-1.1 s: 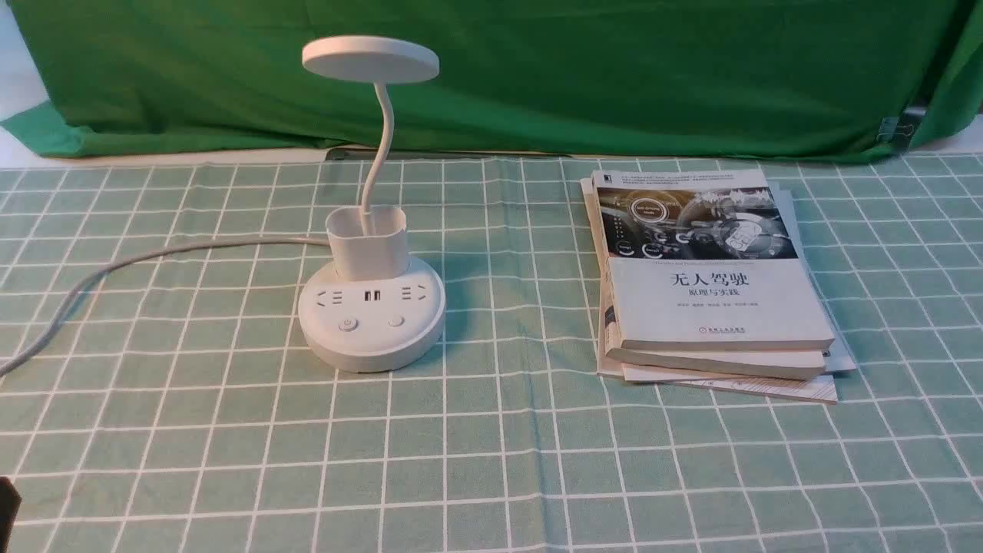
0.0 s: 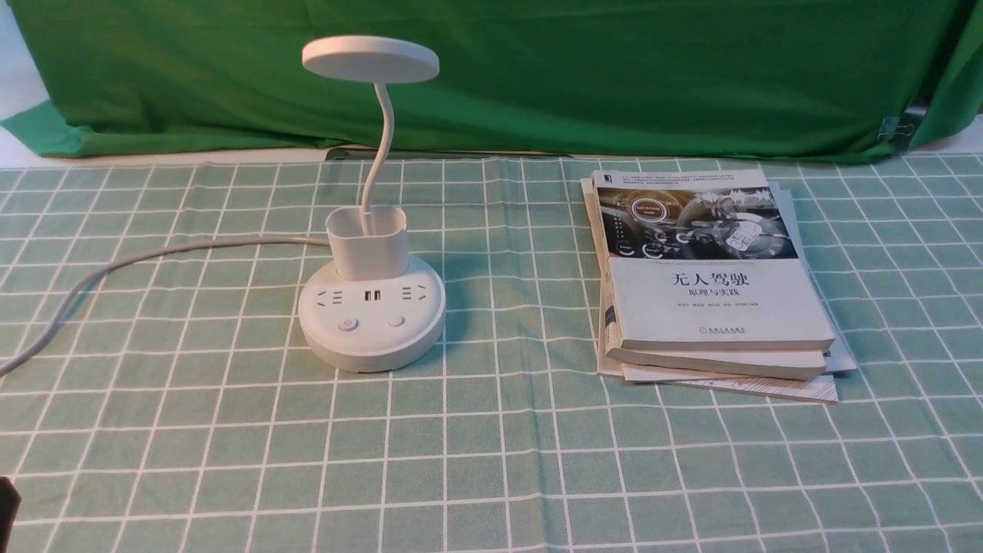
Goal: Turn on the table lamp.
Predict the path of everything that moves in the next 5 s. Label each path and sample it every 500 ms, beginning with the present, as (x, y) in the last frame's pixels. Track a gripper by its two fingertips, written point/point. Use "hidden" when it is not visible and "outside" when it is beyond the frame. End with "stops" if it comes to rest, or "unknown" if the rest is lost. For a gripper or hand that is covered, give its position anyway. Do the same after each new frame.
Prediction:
robot's left gripper: outside outside outside (82, 301)/(86, 301) (366, 333)/(366, 333) (393, 309)/(393, 309) (399, 324)/(399, 324) (403, 311)/(404, 311) (394, 332)/(394, 332) (318, 323)/(319, 323) (114, 382)/(114, 382)

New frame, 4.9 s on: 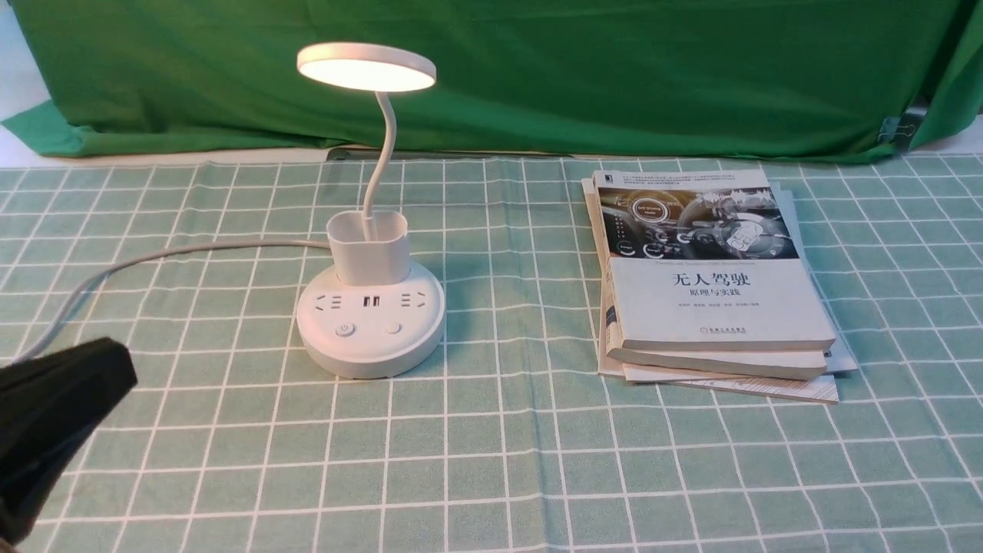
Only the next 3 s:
robot's left gripper: (115, 361)/(115, 362) (117, 410)/(117, 411) outside (11, 509)/(12, 509) stops

